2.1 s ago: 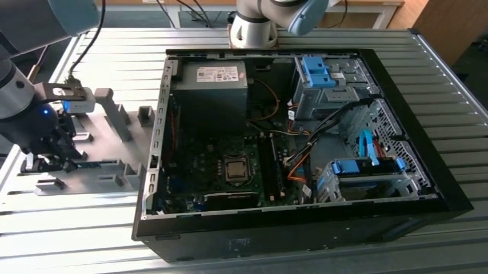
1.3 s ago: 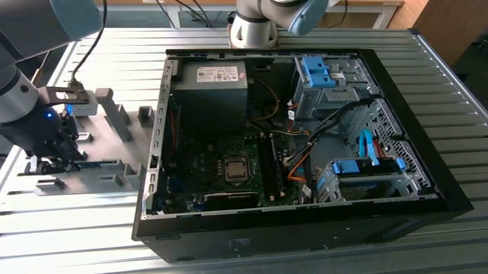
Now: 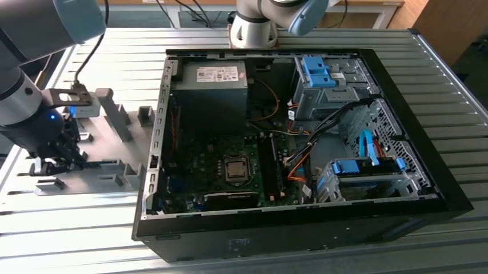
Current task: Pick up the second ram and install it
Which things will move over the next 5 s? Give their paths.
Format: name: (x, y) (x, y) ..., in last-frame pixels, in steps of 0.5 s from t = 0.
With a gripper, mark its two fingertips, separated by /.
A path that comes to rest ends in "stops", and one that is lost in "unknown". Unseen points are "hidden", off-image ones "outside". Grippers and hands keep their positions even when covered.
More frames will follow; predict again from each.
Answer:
green RAM stick: (82, 165) (82, 165) (82, 165) (82, 165) (82, 165) (82, 165) (81, 163) (80, 161) (78, 159) (77, 158) (75, 155)
gripper: (82, 164)/(80, 170) (82, 164)/(80, 169) (81, 166)/(80, 168) (81, 166)/(80, 168) (81, 166)/(81, 168) (80, 165)/(80, 167) (78, 163)/(78, 165) (77, 162)/(76, 164) (75, 160)/(74, 162) (73, 158)/(72, 160) (71, 155)/(70, 157)

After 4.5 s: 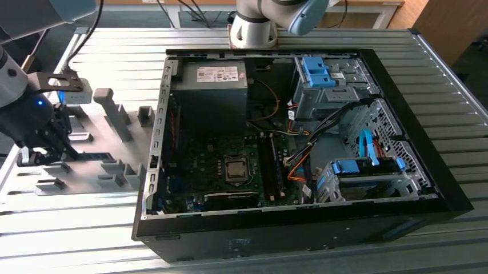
green RAM stick: (77, 158) (75, 155) (72, 151) (72, 151) (72, 151) (72, 151) (71, 150) stops
gripper: (73, 158)/(72, 160) (71, 155)/(70, 157) (68, 153)/(67, 155) (68, 153)/(67, 155) stops

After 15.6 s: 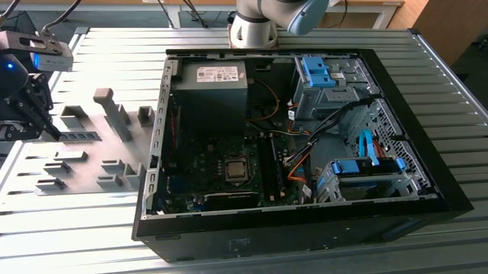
green RAM stick: (61, 137) (61, 137) (60, 136) (59, 135) (59, 134) (56, 132) (55, 130) (53, 128) (51, 126) (50, 124) (48, 123)
gripper: (56, 139)/(55, 141) (56, 138)/(55, 140) (56, 138)/(55, 140) (55, 137)/(54, 139) (54, 136)/(53, 138) (52, 134)/(51, 136) (50, 132)/(49, 134) (48, 130)/(47, 132) (47, 129)/(46, 131) stops

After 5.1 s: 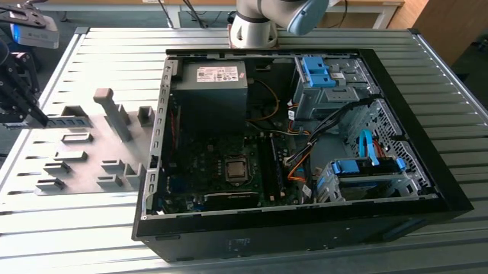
green RAM stick: (48, 123) (47, 121) (45, 120) (44, 119) (43, 117) (42, 115) (40, 113) (38, 111) (35, 108) (33, 106) (31, 104)
gripper: (44, 126)/(43, 128) (42, 124)/(41, 126) (41, 123)/(40, 125) (40, 122)/(39, 124) (39, 120)/(38, 123) (37, 118)/(36, 121) (35, 116)/(33, 118) (32, 114)/(31, 116) (30, 111)/(29, 113) (28, 109)/(26, 111) (26, 107)/(25, 109)

